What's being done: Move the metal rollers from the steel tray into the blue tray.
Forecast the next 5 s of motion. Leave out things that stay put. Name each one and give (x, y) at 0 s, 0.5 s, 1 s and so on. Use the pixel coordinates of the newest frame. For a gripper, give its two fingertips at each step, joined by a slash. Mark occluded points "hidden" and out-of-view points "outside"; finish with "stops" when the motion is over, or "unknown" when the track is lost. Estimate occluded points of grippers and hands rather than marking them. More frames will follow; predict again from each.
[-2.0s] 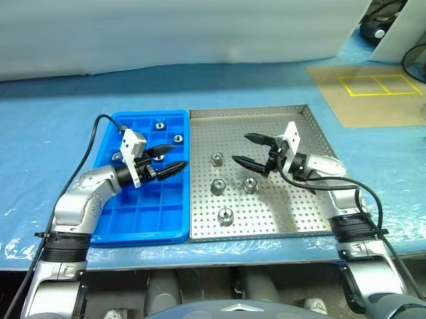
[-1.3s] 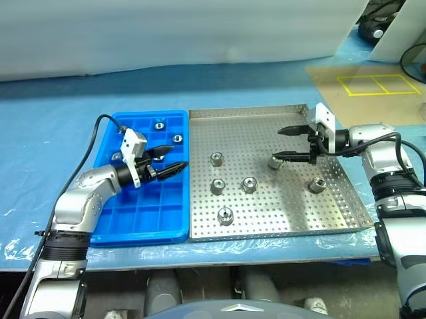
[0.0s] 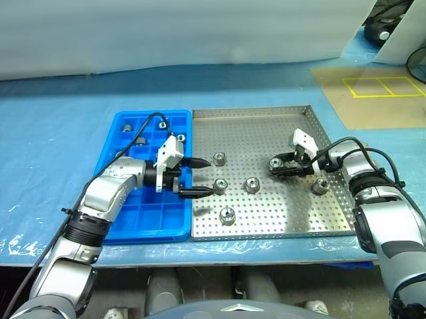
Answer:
metal roller: (276, 165) (267, 159) (225, 137) (186, 151) (176, 160) (181, 169) (181, 170) (175, 169) stops
left gripper: (212, 164)/(216, 191) (205, 162)/(211, 189) (180, 155)/(189, 180) (156, 161)/(168, 186) (156, 161)/(168, 187) (154, 159)/(166, 184) (171, 156)/(174, 182) (207, 159)/(212, 187) (206, 163)/(212, 189) (206, 164)/(212, 191) (205, 166)/(211, 193)
right gripper: (274, 158)/(270, 172) (265, 152)/(261, 166) (221, 130)/(218, 146) (184, 143)/(181, 161) (174, 154)/(171, 168) (170, 153)/(169, 177) (203, 118)/(202, 146) (267, 156)/(266, 179) (341, 173)/(333, 193) (328, 171)/(321, 190) (316, 175)/(310, 193)

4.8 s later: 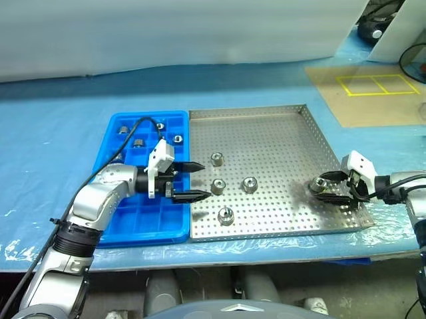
metal roller: (318, 185) (313, 181) (293, 171) (232, 171) (193, 177) (184, 193) (175, 209) (174, 212) (171, 212) stops
left gripper: (206, 167)/(212, 194) (204, 166)/(210, 192) (198, 161)/(204, 187) (171, 163)/(179, 190) (158, 166)/(167, 193) (163, 164)/(170, 191) (168, 162)/(174, 190) (180, 163)/(186, 191) (190, 163)/(196, 191) (195, 167)/(200, 195) (196, 169)/(202, 197)
right gripper: (319, 176)/(313, 195) (312, 173)/(306, 189) (291, 163)/(286, 176) (227, 163)/(231, 180) (187, 167)/(195, 188) (180, 177)/(185, 205) (174, 187)/(176, 221) (213, 160)/(213, 188) (227, 146)/(223, 172) (234, 159)/(230, 185) (244, 167)/(239, 190)

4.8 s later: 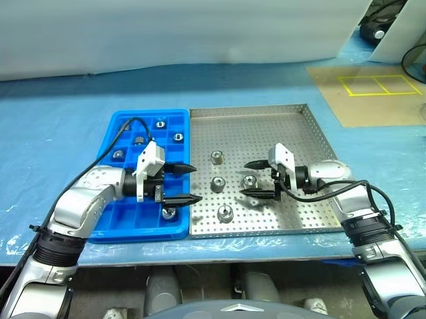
metal roller: (169, 213) (169, 213) (168, 213) (170, 214) (172, 213) (175, 211) (179, 209) (180, 210) (176, 210) (171, 213) (169, 216)
metal roller: (250, 183) (251, 180) (252, 178) (208, 169) (176, 166) (170, 175) (164, 184) (161, 185) (158, 187) (153, 190) (150, 193)
metal roller: (225, 213) (225, 214) (224, 215) (226, 216) (229, 217) (231, 217) (234, 217) (233, 216) (229, 215) (225, 215) (222, 216)
metal roller: (218, 185) (217, 185) (217, 185) (219, 187) (222, 187) (225, 187) (228, 187) (227, 187) (223, 186) (217, 186) (214, 187)
left gripper: (197, 169)/(203, 198) (195, 168)/(201, 196) (194, 166)/(200, 194) (161, 152)/(169, 179) (139, 148)/(149, 176) (142, 159)/(152, 187) (145, 170)/(154, 199) (158, 171)/(168, 200) (191, 165)/(197, 193) (215, 167)/(216, 196) (221, 183)/(213, 213)
right gripper: (244, 166)/(239, 191) (245, 169)/(240, 189) (246, 172)/(242, 186) (202, 162)/(201, 178) (168, 158)/(169, 176) (161, 162)/(164, 183) (155, 166)/(158, 190) (174, 158)/(174, 181) (230, 131)/(221, 151) (259, 142)/(249, 163) (262, 169)/(261, 196)

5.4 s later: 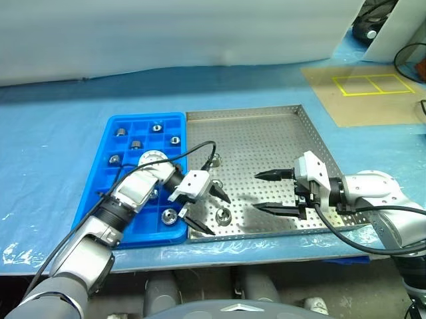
metal roller: hidden hidden hidden hidden hidden (176, 171) (189, 169) (198, 168) (194, 167) stops
metal roller: (170, 217) (169, 217) (169, 217) (169, 217) (170, 217) (174, 215) (183, 212) (190, 209) (187, 209) stops
metal roller: (152, 193) (151, 195) hidden hidden hidden (156, 192) (168, 187) (176, 184) (172, 184) stops
metal roller: (224, 217) (223, 217) (224, 219) (226, 213) (217, 184) (176, 182) (139, 199) (122, 194) (136, 170) (142, 159) (150, 163)
metal roller: (216, 187) hidden hidden hidden (215, 188) (221, 188) (232, 189) (240, 190) (236, 188) stops
left gripper: (231, 203)/(215, 235) (234, 207)/(211, 233) (236, 217)/(212, 237) (237, 212)/(225, 225) (227, 177)/(222, 193) (184, 172)/(184, 189) (146, 188)/(149, 205) (127, 183)/(133, 198) (140, 161)/(145, 174) (146, 151)/(152, 163) (152, 154)/(158, 167)
right gripper: (254, 176)/(252, 205) (255, 179)/(251, 207) (257, 179)/(252, 206) (257, 175)/(251, 202) (246, 167)/(242, 194) (216, 164)/(218, 192) (173, 167)/(183, 195) (166, 168)/(177, 196) (174, 169)/(183, 199) (177, 168)/(186, 197) (181, 169)/(189, 197)

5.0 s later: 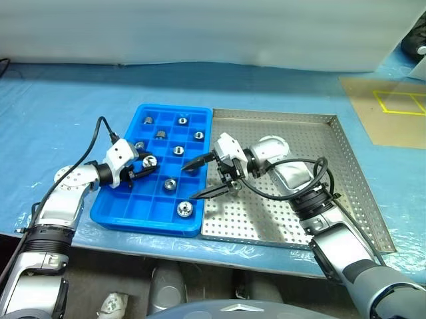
metal roller: (191, 168) (191, 168) (181, 170) (174, 170) (173, 171) (170, 172) (170, 172) (171, 172) (177, 171) (185, 169) (189, 168)
metal roller: (185, 209) (185, 209) (177, 212) (172, 213) (171, 214) (170, 216) (169, 217) (170, 216) (174, 214) (181, 212) (184, 210)
metal roller: (170, 185) (170, 185) (160, 189) (155, 190) (155, 192) (152, 193) (152, 193) (151, 193) (157, 191) (164, 188) (168, 186)
metal roller: (150, 163) (151, 168) (143, 171) hidden hidden hidden hidden (131, 177) (137, 175) (146, 171) (151, 168)
metal roller: (234, 187) (234, 187) (225, 188) (219, 186) (218, 186) (216, 186) (216, 186) (208, 157) (171, 175) (144, 191) (131, 199)
metal roller: hidden hidden (224, 160) (220, 159) hidden hidden hidden (215, 159) hidden hidden hidden
left gripper: (152, 154)/(158, 167) (156, 157)/(166, 183) (216, 154)/(217, 182) (227, 169)/(220, 196) (230, 181)/(219, 205) (225, 183)/(217, 199) (224, 183)/(217, 199) (217, 150)/(214, 167) (180, 168)/(179, 185) (151, 183)/(154, 201) (139, 192)/(142, 209)
right gripper: (181, 169)/(189, 197) (182, 167)/(190, 195) (230, 150)/(229, 175) (251, 159)/(245, 183) (254, 162)/(247, 185) (255, 163)/(247, 187) (253, 161)/(246, 185) (230, 151)/(228, 175) (201, 154)/(204, 181) (179, 161)/(186, 189) (170, 165)/(179, 193)

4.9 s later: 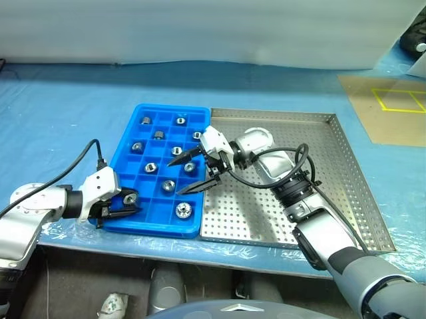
metal roller: (190, 168) (189, 168) (188, 167) (187, 167) (176, 170) (173, 171) (171, 171) (171, 172) (172, 173) (179, 171) (185, 169)
metal roller: (184, 210) (183, 209) (182, 209) (182, 209) (172, 213) (171, 214) (170, 215) (170, 215) (171, 217) (175, 214) (180, 213)
metal roller: (168, 186) (167, 186) (167, 185) (167, 185) (156, 190) hidden hidden hidden (153, 193) (159, 191) (164, 188)
metal roller: (151, 168) (150, 168) (150, 168) (149, 168) hidden hidden hidden hidden hidden (142, 173) (145, 171)
metal roller: (130, 199) (134, 199) (137, 207) (140, 207) hidden hidden hidden hidden hidden (134, 212) (137, 210)
metal roller: hidden hidden hidden (231, 159) (219, 159) (217, 159) (215, 159) (214, 158) (224, 141) (167, 163) (120, 177)
left gripper: (138, 191)/(142, 209) (142, 193)/(145, 210) (144, 187)/(145, 211) (208, 123)/(215, 146) (225, 148)/(226, 167) (223, 150)/(224, 169) (222, 152)/(222, 170) (220, 152)/(219, 167) (230, 134)/(231, 148) (173, 155)/(174, 171) (125, 167)/(130, 183)
right gripper: (167, 165)/(176, 193) (180, 165)/(189, 193) (182, 165)/(192, 193) (212, 150)/(214, 175) (237, 154)/(234, 177) (241, 156)/(236, 181) (244, 159)/(238, 183) (245, 157)/(238, 181) (233, 152)/(228, 176) (202, 150)/(204, 176) (182, 148)/(186, 174)

